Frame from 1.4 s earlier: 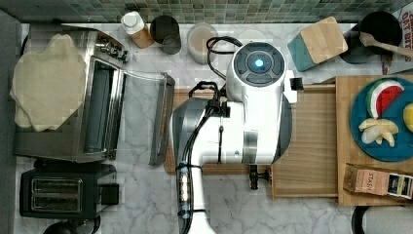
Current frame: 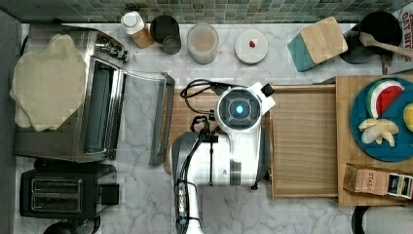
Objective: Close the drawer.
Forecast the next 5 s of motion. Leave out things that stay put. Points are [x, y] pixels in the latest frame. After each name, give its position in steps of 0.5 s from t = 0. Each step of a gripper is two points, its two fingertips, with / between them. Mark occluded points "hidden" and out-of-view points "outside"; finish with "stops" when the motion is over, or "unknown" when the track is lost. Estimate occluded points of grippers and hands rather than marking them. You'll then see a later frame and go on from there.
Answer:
wooden drawer with black handle: [306, 141] [306, 141] [306, 141] [306, 141] [314, 141] [332, 141] [370, 140] stops
gripper: [237, 121]/[231, 120] [236, 124]/[231, 123] [236, 135]/[230, 135] [239, 133]/[234, 133] [253, 132]/[248, 133] [273, 132]/[268, 133] [310, 131]/[305, 131] [314, 130]/[309, 130] stops

